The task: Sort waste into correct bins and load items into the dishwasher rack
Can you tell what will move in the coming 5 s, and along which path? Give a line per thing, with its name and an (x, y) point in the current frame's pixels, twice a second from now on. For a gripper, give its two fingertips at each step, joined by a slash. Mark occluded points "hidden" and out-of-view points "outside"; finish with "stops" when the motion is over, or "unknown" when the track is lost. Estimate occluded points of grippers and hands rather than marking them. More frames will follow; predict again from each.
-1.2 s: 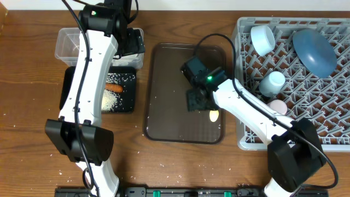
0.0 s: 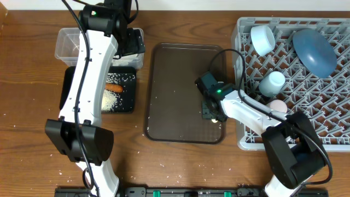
yellow plastic spoon: (214, 103) (214, 101) (218, 98) (237, 87) (253, 89) (251, 93) (249, 96) stops
robot's right gripper: (211, 112)/(219, 112) (211, 113)/(217, 113) (209, 103)/(215, 103) (242, 94)/(249, 94) (251, 97)/(263, 96) (246, 84)/(269, 83) (263, 87)/(301, 88) (300, 70)/(341, 80) (270, 104)/(301, 107) (266, 110)/(296, 113) (266, 110)/(296, 113)

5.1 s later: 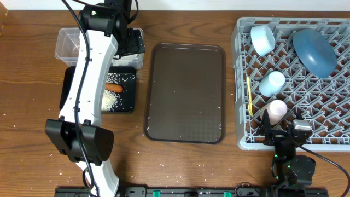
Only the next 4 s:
robot's left gripper: (104, 54)/(133, 49) (105, 50)/(135, 44) (104, 30)/(137, 25) (93, 92)/(122, 86) (91, 112)/(118, 105) (92, 115)/(119, 109) stops

